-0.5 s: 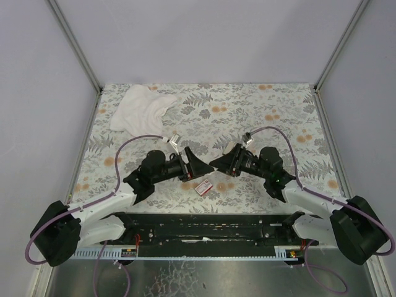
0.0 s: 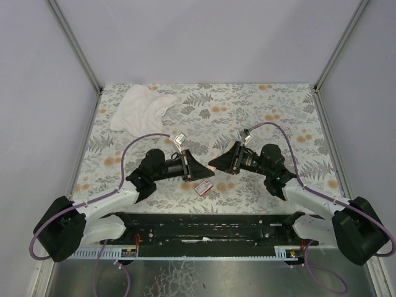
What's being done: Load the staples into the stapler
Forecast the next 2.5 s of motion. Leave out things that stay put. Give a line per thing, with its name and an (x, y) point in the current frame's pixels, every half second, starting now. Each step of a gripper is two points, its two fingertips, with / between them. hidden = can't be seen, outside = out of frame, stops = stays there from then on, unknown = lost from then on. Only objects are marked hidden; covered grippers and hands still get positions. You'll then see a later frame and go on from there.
small pink stapler: (216, 168) (219, 164) (232, 169) (242, 179) stops
robot's left gripper: (214, 174)/(215, 173) (209, 173)/(216, 171) (179, 156)/(193, 153) (171, 157)/(187, 154) (169, 158)/(185, 154) (117, 144)/(129, 131)
robot's right gripper: (209, 163)/(210, 165) (209, 162)/(211, 164) (234, 160)/(239, 162) (238, 173)/(245, 176) (241, 166)/(258, 172) (273, 134)/(292, 141)

